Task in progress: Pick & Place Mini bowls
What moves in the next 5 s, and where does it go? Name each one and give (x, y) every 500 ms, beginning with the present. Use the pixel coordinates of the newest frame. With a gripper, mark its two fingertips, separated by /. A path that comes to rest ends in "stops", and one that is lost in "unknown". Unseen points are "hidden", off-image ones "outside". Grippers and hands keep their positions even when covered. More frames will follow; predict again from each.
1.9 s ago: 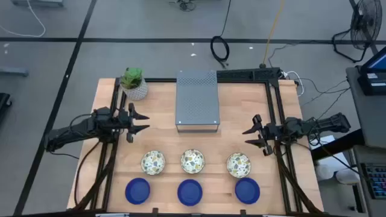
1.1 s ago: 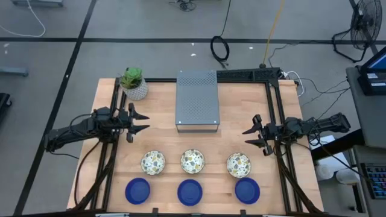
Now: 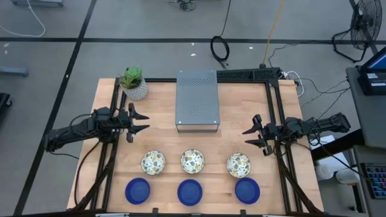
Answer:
robot's right gripper: (244, 142)/(242, 135) (244, 142)/(242, 135) (244, 142)/(242, 135) (244, 142)/(242, 135) (250, 134)/(246, 129) (249, 132)/(246, 126) (228, 143)/(227, 133) (242, 151)/(249, 144) (246, 158)/(253, 152) (242, 160)/(248, 155) (244, 159)/(249, 155)

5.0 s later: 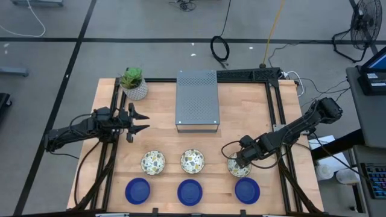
white patterned mini bowl: (239, 165) (239, 164) (238, 162) (235, 158) (234, 153) (232, 147) (232, 138) (233, 128) (232, 118) (231, 108) (231, 98)
robot's right gripper: (244, 159)/(249, 155) (244, 158)/(247, 156) (244, 156)/(245, 155) (242, 151)/(243, 150) (241, 145)/(241, 145) (240, 139)/(240, 138) (240, 131)/(241, 130) (240, 122)/(241, 122) (242, 113)/(243, 113) (243, 100)/(244, 100) (238, 91)/(238, 91)

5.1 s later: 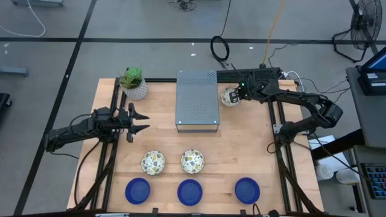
white patterned mini bowl: (230, 96) (229, 89) (227, 82) (226, 76) (214, 66) (199, 51) (179, 58) (182, 78) (188, 89) (192, 85) (192, 84)
robot's right gripper: (238, 91)/(238, 91) (236, 86)/(236, 86) (235, 78)/(235, 78) (236, 73)/(236, 73) (222, 60)/(222, 60) (209, 42)/(209, 42) (188, 50)/(188, 50) (188, 73)/(188, 73) (195, 84)/(195, 84) (199, 79)/(199, 79) (199, 80)/(200, 79)

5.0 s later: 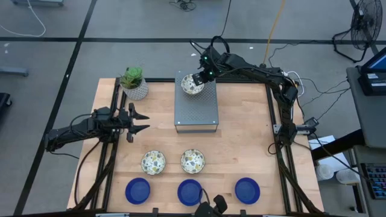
robot's right gripper: (199, 80)/(200, 79) (198, 79)/(200, 78) (199, 72)/(203, 71) (214, 73)/(218, 71) (232, 77)/(236, 74) (241, 98)/(244, 95) (240, 114)/(240, 110) (248, 123)/(246, 119) (259, 134)/(256, 129) (243, 131)/(242, 126) (241, 126)/(241, 120)

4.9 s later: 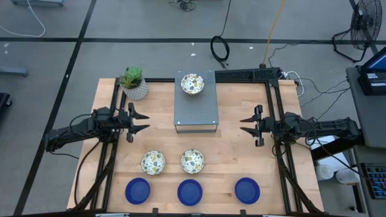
white patterned mini bowl: (153, 163) (153, 163) (153, 163) (153, 163) (153, 163) (153, 163) (153, 163) (151, 158) (149, 152) stops
robot's left gripper: (150, 118)/(150, 125) (149, 113)/(149, 119) (141, 149)/(146, 152) (137, 159)/(143, 162) (135, 161)/(142, 163) (137, 160)/(144, 162) (141, 154)/(147, 156) (141, 141)/(147, 143) (134, 147)/(141, 149) (136, 152)/(142, 153) (136, 152)/(143, 153)
robot's right gripper: (241, 126)/(241, 120) (241, 117)/(243, 111) (243, 114)/(244, 109) (240, 118)/(241, 113) stops

